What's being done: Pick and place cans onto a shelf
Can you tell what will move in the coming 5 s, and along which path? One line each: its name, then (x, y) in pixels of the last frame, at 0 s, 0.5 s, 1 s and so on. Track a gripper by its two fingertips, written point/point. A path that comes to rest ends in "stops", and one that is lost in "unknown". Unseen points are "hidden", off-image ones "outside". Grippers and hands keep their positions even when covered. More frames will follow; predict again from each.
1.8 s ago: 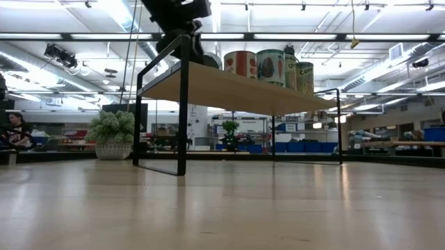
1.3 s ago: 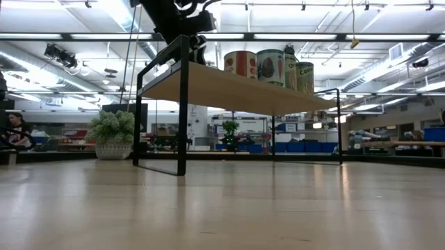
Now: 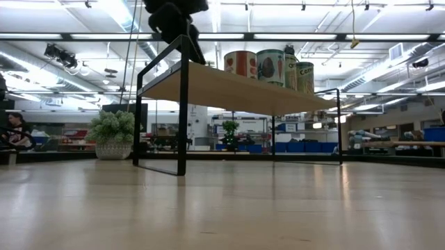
robot's left gripper: (204, 65)/(200, 63) (188, 68)/(186, 61) (192, 63)/(180, 63) (198, 78)/(185, 80) (194, 81)/(190, 82) (197, 77)/(196, 77) (207, 60)/(207, 59) (217, 67)/(218, 66) (221, 72)/(222, 71) (220, 76)/(223, 72) (225, 49)/(229, 42)

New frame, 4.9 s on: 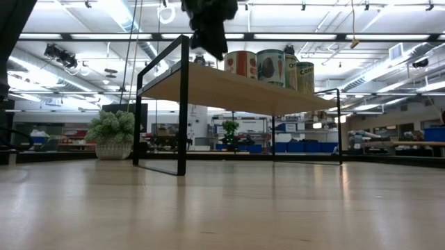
robot's left gripper: (222, 61)/(226, 54) (229, 8)/(231, 2) (199, 11)/(201, 6) (162, 16)/(164, 10) (132, 25)/(133, 19) (119, 49)/(121, 42) (116, 68)/(118, 61) (116, 92)/(118, 84) (116, 89)/(115, 84) stops
robot's right gripper: outside outside outside outside/(314, 18) (331, 10)/(330, 17) (339, 33)/(339, 33) (344, 44)/(344, 44) (343, 47)/(343, 48) stops

